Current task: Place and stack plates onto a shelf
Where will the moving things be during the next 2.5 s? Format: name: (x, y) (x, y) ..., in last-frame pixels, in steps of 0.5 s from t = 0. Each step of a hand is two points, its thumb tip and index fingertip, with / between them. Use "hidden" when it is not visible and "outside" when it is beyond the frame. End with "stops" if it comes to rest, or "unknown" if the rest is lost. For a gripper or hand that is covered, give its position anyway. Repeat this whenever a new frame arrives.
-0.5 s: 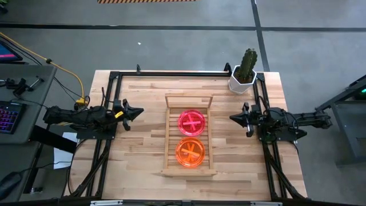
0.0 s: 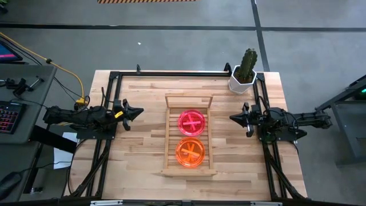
human hand: outside outside outside outside (0, 185)/(6, 182) (0, 179)/(9, 175)

